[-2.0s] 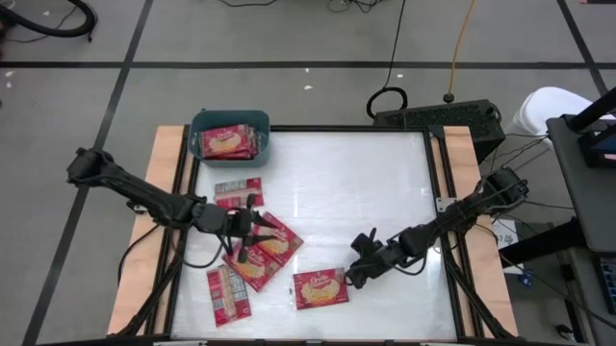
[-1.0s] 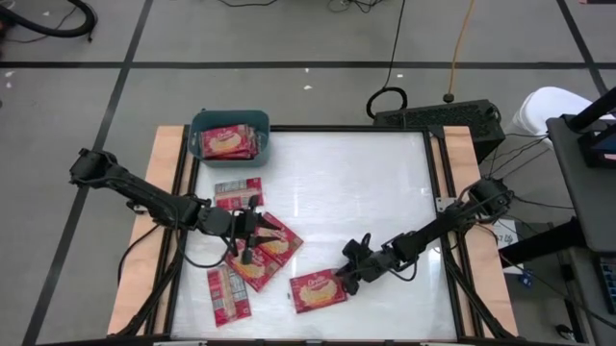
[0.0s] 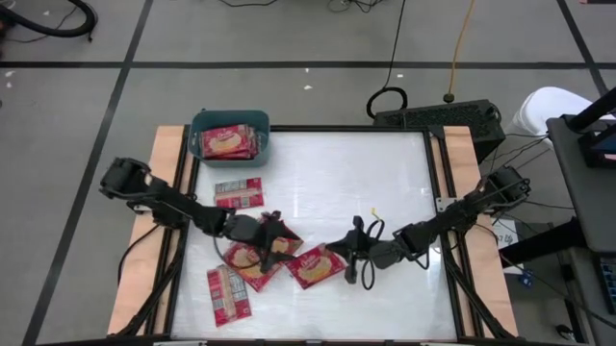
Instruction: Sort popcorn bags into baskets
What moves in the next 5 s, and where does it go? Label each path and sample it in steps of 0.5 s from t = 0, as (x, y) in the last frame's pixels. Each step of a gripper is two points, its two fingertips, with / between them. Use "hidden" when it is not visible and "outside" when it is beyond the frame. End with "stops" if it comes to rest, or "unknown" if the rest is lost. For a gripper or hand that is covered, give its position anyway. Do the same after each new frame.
red popcorn bag: (315, 265) (315, 260) (299, 241) (260, 187) (234, 147) (229, 140) stops
robot's left gripper: (300, 239)/(297, 259) (307, 255)/(305, 262) (293, 236)/(293, 237) (255, 187)/(255, 188) (224, 132)/(224, 134) (224, 131)/(224, 133) (219, 125)/(220, 130) (215, 116)/(220, 125) (247, 146)/(248, 150) (260, 195)/(260, 199) (266, 209)/(266, 214)
robot's right gripper: (325, 246)/(325, 246) (323, 241)/(323, 241) (323, 235)/(325, 231) (326, 245)/(329, 234) (330, 246)/(332, 236) (331, 249)/(333, 239) (332, 253)/(333, 242) (332, 256)/(333, 246) (328, 254)/(330, 244) (307, 248)/(311, 243) (297, 244)/(305, 238)

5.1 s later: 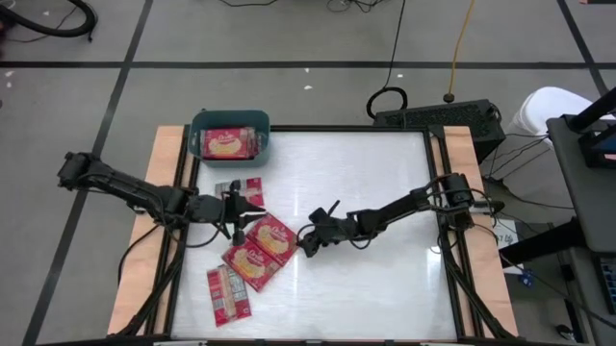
red popcorn bag: (273, 239) (273, 239) (269, 237) (266, 236) (265, 234) (269, 231) (269, 227) (271, 227) (278, 225) (285, 224) (290, 225)
robot's left gripper: (266, 211)/(267, 215) (265, 216)/(265, 220) (266, 215)/(267, 219) (266, 215)/(267, 219) (266, 215)/(267, 219) (268, 204)/(269, 218) (276, 205)/(275, 221) (275, 216)/(273, 222) (277, 216)/(277, 216) (290, 219)/(290, 220) (290, 218)/(290, 221)
robot's right gripper: (296, 243)/(304, 237) (297, 248)/(303, 243) (296, 243)/(300, 238) (290, 247)/(293, 243) (289, 237)/(289, 237) (292, 228)/(292, 228) (292, 221)/(292, 221) (291, 221)/(291, 221) (306, 219)/(308, 213) (301, 234)/(306, 220) (300, 227)/(300, 226)

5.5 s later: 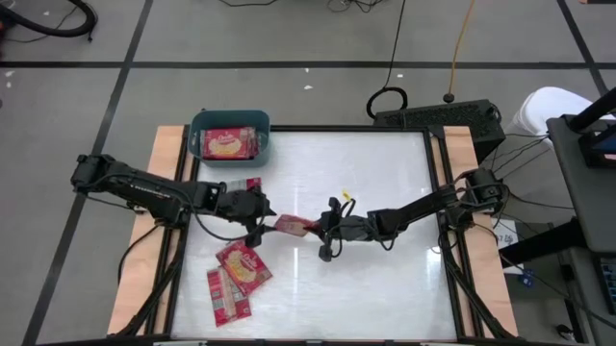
red popcorn bag: (295, 226) (290, 216) (285, 207) (262, 171) (238, 147) (230, 145) stops
robot's left gripper: (276, 215)/(277, 229) (279, 219)/(280, 230) (280, 217)/(280, 219) (243, 163)/(243, 165) (215, 144)/(216, 146) (211, 138)/(212, 140) (209, 129)/(209, 132) (205, 137)/(205, 138) (207, 116)/(208, 129) (222, 129)/(227, 138) (242, 187)/(243, 192)
robot's right gripper: (303, 226)/(303, 226) (302, 225)/(302, 224) (301, 222)/(301, 221) (308, 219)/(312, 210) (313, 231)/(315, 221) (316, 242)/(318, 232) (316, 243)/(318, 233) (316, 243)/(318, 233) (316, 243)/(318, 233) (316, 243)/(318, 233) (303, 252)/(305, 242)

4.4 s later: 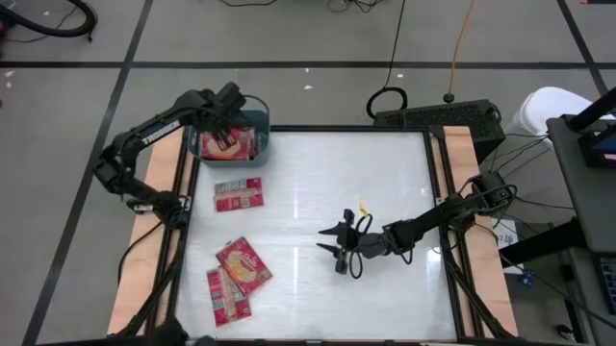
red popcorn bag: (244, 266) (244, 266) (244, 266) (244, 266) (243, 266) (247, 266) (255, 267) (256, 268) (256, 269) (264, 253) (262, 213)
robot's left gripper: (212, 118)/(219, 129) (240, 177)/(241, 182) (250, 209)/(252, 214) (253, 215)/(255, 220) (253, 215)/(255, 220) (253, 217)/(255, 223) (264, 238)/(257, 258) (273, 244)/(264, 260) (272, 258)/(261, 268) (270, 248)/(269, 250) (267, 211)/(266, 213)
robot's right gripper: (316, 243)/(318, 233) (309, 246)/(311, 236) (273, 279)/(273, 268) (268, 286)/(266, 269) (267, 276)/(266, 268) (270, 269)/(270, 269) (274, 272)/(274, 272) (272, 272)/(272, 272) (271, 269)/(271, 269) (275, 256)/(274, 255) (298, 242)/(301, 236)

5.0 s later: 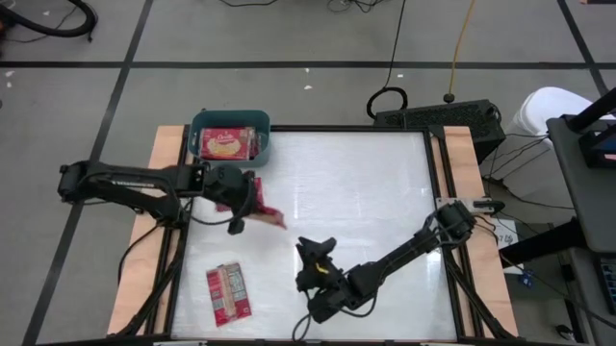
red popcorn bag: (262, 213) (251, 188) (240, 163) (229, 138) (227, 139) (227, 140) (225, 141) (224, 143) (224, 142) (224, 140) (223, 147)
robot's left gripper: (267, 211)/(266, 213) (255, 157)/(255, 160) (239, 125)/(240, 127) (233, 125)/(234, 127) (224, 125)/(225, 128) (214, 125)/(216, 131) (217, 127)/(218, 128) (224, 142)/(225, 144) (217, 134)/(217, 136) (211, 120)/(216, 130) (232, 130)/(238, 138)
robot's right gripper: (298, 242)/(301, 236) (305, 259)/(307, 253) (319, 260)/(321, 254) (328, 258)/(330, 251) stops

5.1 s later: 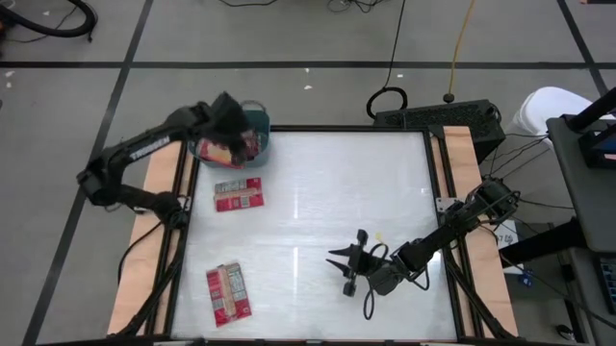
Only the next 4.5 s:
red popcorn bag with barcode: (239, 194) (239, 194) (239, 194) (239, 194) (245, 195) (264, 216) (268, 223) (270, 226) (274, 229) (275, 231)
robot's left gripper: (242, 139)/(246, 146) (255, 194)/(256, 200) (249, 214)/(251, 220) (244, 196)/(248, 200) (248, 196)/(251, 201) (271, 226)/(272, 231) (248, 205)/(252, 209) (255, 212)/(258, 217) (264, 217)/(267, 222) (267, 218)/(269, 223)
robot's right gripper: (327, 258)/(329, 252) (310, 253)/(312, 247) (280, 260)/(282, 253) (276, 244)/(278, 238) (276, 242)/(279, 236) (285, 248)/(287, 242) (299, 243)/(299, 234) (297, 238)/(295, 227) (298, 240)/(294, 230) (292, 241)/(292, 240)

